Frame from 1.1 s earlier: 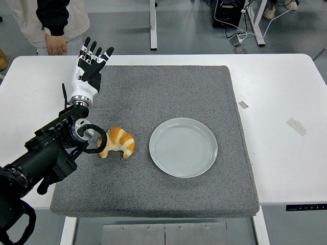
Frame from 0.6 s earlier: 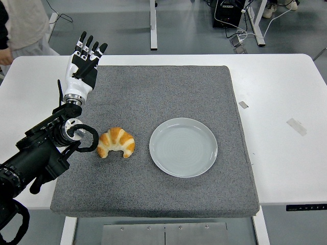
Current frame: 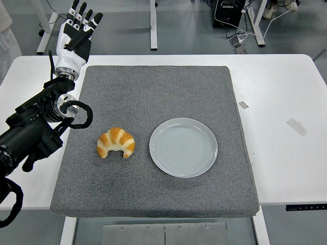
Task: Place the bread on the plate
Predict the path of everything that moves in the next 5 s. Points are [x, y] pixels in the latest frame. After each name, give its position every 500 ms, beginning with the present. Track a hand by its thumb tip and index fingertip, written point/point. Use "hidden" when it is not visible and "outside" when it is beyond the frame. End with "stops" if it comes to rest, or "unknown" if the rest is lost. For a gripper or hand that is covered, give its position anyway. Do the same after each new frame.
croissant bread: [116, 141] [116, 141] [116, 141] [116, 141] [116, 141] [116, 141] [116, 141] [110, 144] [114, 138] [128, 105] [151, 77]
black and white robot hand: [101, 14]/[77, 0] [115, 6]/[98, 0] [117, 67]/[137, 16] [86, 133]/[124, 101] [91, 145]/[129, 118] [104, 155]/[141, 132] [106, 155]/[139, 133] [111, 154]/[131, 144] [116, 146]/[134, 139] [131, 113]/[148, 105] [155, 87]/[174, 79]

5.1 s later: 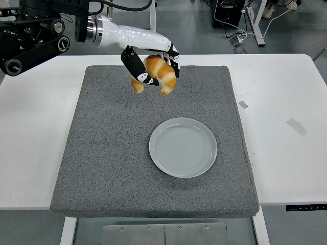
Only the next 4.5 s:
croissant bread: [154, 73] [176, 96] [191, 122] [183, 135] [175, 144] [178, 138] [180, 134] stops
black and white robot hand: [158, 84]/[178, 76] [179, 106]/[200, 100] [193, 131]/[213, 128] [185, 144]/[204, 141] [177, 152]/[195, 149] [176, 148]/[205, 136] [190, 125]/[226, 96] [199, 76]/[220, 43] [150, 7]/[130, 5] [93, 19]/[75, 21]

